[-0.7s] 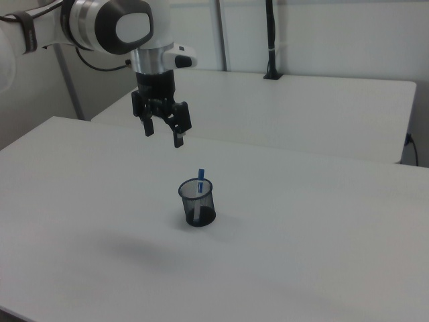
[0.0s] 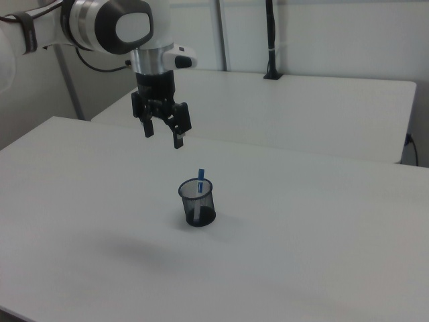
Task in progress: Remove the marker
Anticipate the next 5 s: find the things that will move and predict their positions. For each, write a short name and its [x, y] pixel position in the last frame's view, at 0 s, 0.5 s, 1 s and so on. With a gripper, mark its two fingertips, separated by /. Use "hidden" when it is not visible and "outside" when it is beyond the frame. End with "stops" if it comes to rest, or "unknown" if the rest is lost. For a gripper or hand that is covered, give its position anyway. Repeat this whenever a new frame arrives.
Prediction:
blue and white marker: [199, 195] [199, 195] [199, 195] [199, 195] [199, 195] [199, 195] [200, 181] [203, 158] [185, 158] [132, 198] [117, 217]
gripper: [179, 146]/[152, 136] [178, 149]/[150, 140] [188, 150]/[161, 143] [207, 154]/[179, 149] [214, 166]/[188, 162] [209, 175]/[191, 174] [204, 176]/[199, 175] [212, 154]/[207, 153] [195, 123]/[189, 122] [134, 174]/[129, 172] [124, 208]/[118, 207]

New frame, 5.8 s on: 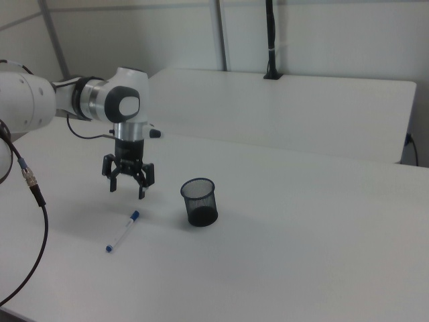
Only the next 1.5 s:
gripper: [140, 200]/[115, 193] [151, 151]/[125, 144] [175, 142]/[149, 134] unknown

